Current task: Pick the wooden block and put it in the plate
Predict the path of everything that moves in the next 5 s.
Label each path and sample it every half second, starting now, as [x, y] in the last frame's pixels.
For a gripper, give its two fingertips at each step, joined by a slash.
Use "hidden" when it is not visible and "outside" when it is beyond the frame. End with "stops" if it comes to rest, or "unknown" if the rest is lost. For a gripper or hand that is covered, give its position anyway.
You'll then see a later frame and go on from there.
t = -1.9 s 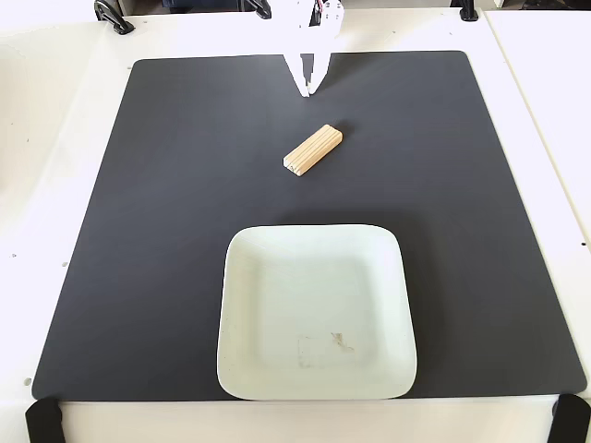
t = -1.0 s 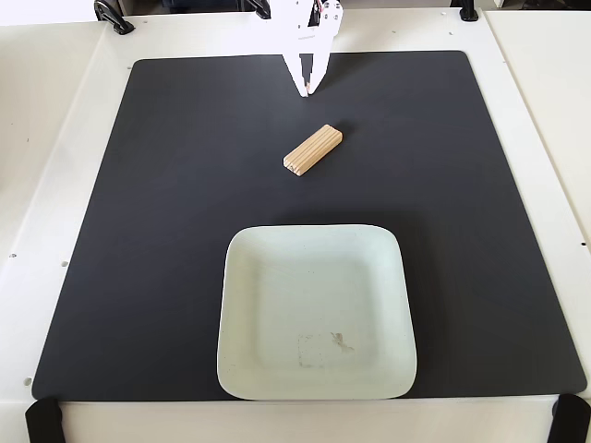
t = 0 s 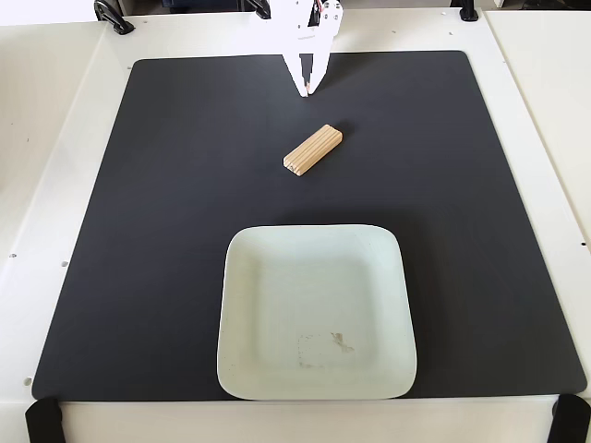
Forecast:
wooden block: [313, 150] [313, 150] [313, 150] [313, 150] [313, 150] [313, 150] [313, 150] [313, 150] [314, 151] [316, 139] [318, 118]
white robot gripper: [305, 96]/[310, 93] outside [306, 32]/[312, 31] [312, 92]/[323, 94] [281, 113]/[313, 126] [287, 130]/[330, 144] [293, 145]/[343, 162] [296, 150]/[339, 169] [299, 153]/[329, 167] [300, 144]/[330, 151] [301, 126]/[337, 126]

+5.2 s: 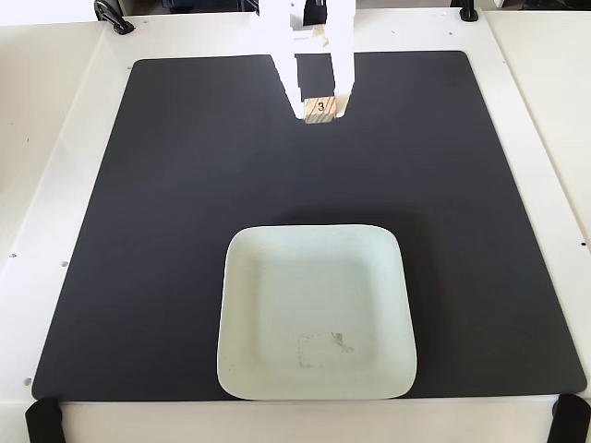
wooden block: [319, 109] [319, 204] [321, 257] [324, 282] [328, 308] [329, 313] stops
white robot gripper: [301, 118]/[340, 116] [298, 212]/[340, 211] [293, 250]/[341, 249] [286, 251]/[342, 250] [280, 252]/[342, 251] [289, 214]/[306, 212] [305, 150]/[313, 147] [309, 104]/[317, 102] [313, 100]/[319, 97] [307, 96]/[313, 93] [307, 96]/[313, 93]

